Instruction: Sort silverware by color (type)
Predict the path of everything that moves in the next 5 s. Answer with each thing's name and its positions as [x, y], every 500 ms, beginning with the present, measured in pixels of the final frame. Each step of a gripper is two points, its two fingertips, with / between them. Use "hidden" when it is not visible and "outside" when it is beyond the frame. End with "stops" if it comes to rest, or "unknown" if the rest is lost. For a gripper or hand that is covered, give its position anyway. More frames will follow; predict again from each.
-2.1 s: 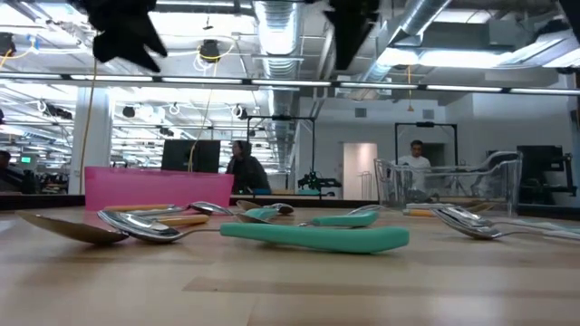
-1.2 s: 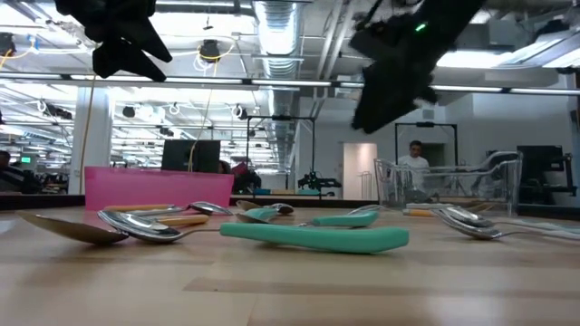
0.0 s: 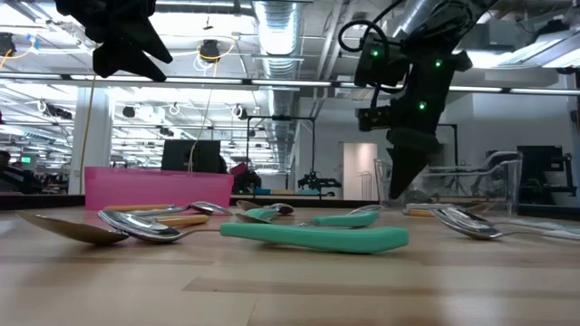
wooden-handled spoon: [394, 212] [393, 212] [387, 202] [340, 148] [234, 91] [181, 113] [185, 127] [187, 140] hidden hidden hidden
robot's left gripper: [167, 75]/[172, 60] [167, 75]/[172, 60] [167, 75]/[171, 60] [156, 47]/[158, 27] [143, 8]/outside [139, 5]/outside [139, 5]/outside [139, 6]/outside [139, 6]/outside [139, 6]/outside [137, 13]/outside
robot's right gripper: [389, 202]/[390, 199] [394, 226]/[394, 223] [391, 220]/[391, 219] [303, 126]/[303, 126] [212, 72]/[212, 73] [174, 106]/[175, 106] [181, 117]/[181, 117] [183, 135]/[184, 135] [185, 140]/[187, 141] [184, 142]/[189, 144] [215, 79]/[221, 83]

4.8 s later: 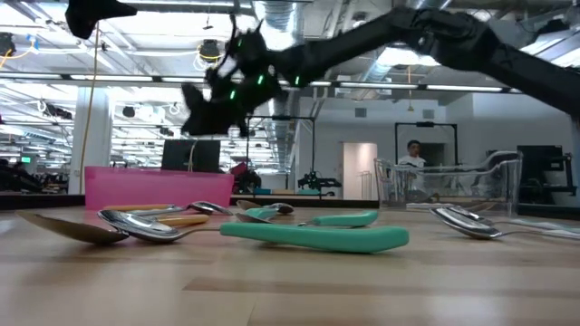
robot's left gripper: [137, 13]/outside [137, 13]/outside [136, 18]/outside [135, 20]/outside [135, 20]/outside [135, 21]/[132, 1] [134, 24]/[132, 4] [134, 27]/[133, 8] [132, 33]/[131, 16] stops
robot's right gripper: [183, 118]/[192, 123] [260, 70]/[260, 72] [265, 160]/[261, 159] [256, 185]/[253, 184] [250, 189]/[249, 185] [272, 124]/[271, 124] [330, 51]/[330, 56] [318, 87]/[319, 93] [254, 125]/[263, 129] [240, 178]/[250, 170] [240, 193]/[251, 184]

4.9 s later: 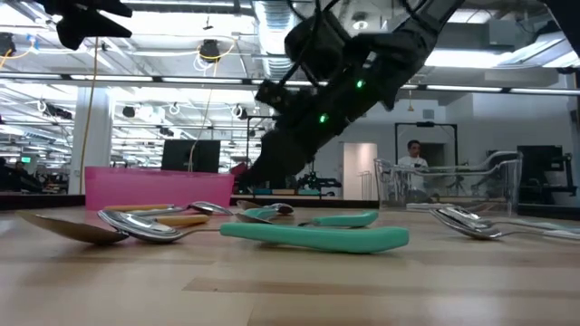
wooden-handled spoon: [265, 208] [265, 208] [265, 208] [265, 208] [265, 208] [265, 208] [265, 208] [265, 208] [274, 212] stops
green-handled spoon: [268, 212] [268, 212] [268, 212] [268, 212] [268, 212] [267, 212] [266, 213] [265, 213] [281, 214] stops
robot's right gripper: [242, 192]/[252, 183] [243, 196]/[254, 186] [244, 197]/[254, 187] [244, 197]/[255, 188] [242, 194]/[253, 186] [240, 206]/[252, 196] [236, 198]/[248, 188] [237, 207]/[249, 197] [239, 210]/[251, 201] [244, 212]/[258, 204] [247, 210]/[255, 205]

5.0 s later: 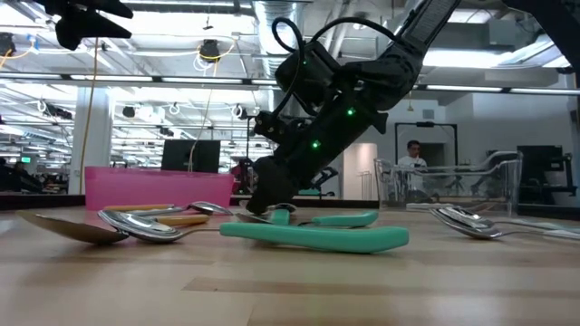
wooden-handled spoon: [277, 212] [308, 200] [306, 203] [261, 183] [259, 181] [258, 180] [246, 175] [227, 156] [211, 127] [207, 91] [204, 92]
robot's left gripper: [132, 36]/[134, 19] [132, 36]/[134, 20] [132, 36]/[134, 20] [132, 36]/[134, 20] [130, 39]/[132, 23] [130, 39]/[132, 24] [130, 39]/[132, 24] [130, 39]/[132, 24] [130, 39]/[133, 25] [131, 38]/[133, 26] [115, 30]/[116, 15]
robot's right gripper: [247, 210]/[255, 205] [256, 212]/[256, 212] [247, 203]/[247, 203] [214, 151]/[214, 151] [214, 149]/[214, 149] [212, 147]/[212, 147] [205, 135]/[205, 135] [193, 102]/[193, 102] [189, 79]/[189, 79] [197, 35]/[197, 35] [195, 52]/[195, 52]

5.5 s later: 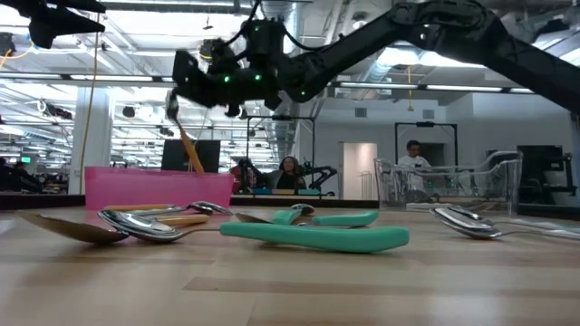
robot's left gripper: [106, 30]/[107, 15] [105, 32]/[106, 16] [100, 49]/[102, 34] [106, 51]/[107, 36] [114, 49]/[113, 32] stops
robot's right gripper: [173, 88]/[173, 88] [175, 108]/[180, 111] [192, 27]/[197, 35] [334, 24]/[333, 29] [367, 68]/[362, 73] outside [397, 39]/[392, 55] [481, 140]/[487, 150] [504, 188]/[512, 194] [512, 167]/[522, 171] [524, 200]/[533, 203]

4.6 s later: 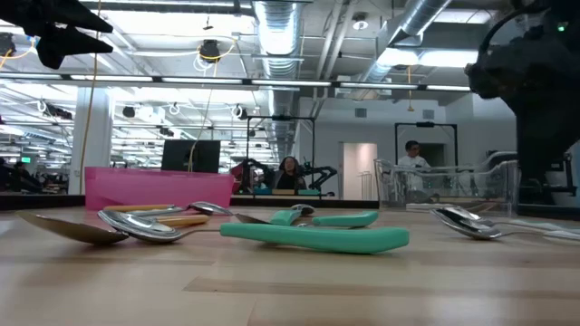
white-handled spoon: [509, 223] [509, 223] [512, 224] [520, 224] [509, 219] [417, 157] [348, 110] [315, 79] [324, 79] [396, 127] [441, 164]
robot's right gripper: [523, 173]/[532, 176] [517, 197]/[529, 202] [502, 232]/[520, 234] [523, 243]/[528, 243] [498, 230]/[500, 230] [394, 161]/[396, 162] [283, 38]/[284, 41] [276, 27]/[277, 30] [311, 66]/[312, 67] [404, 117]/[406, 117] [430, 157]/[432, 157]

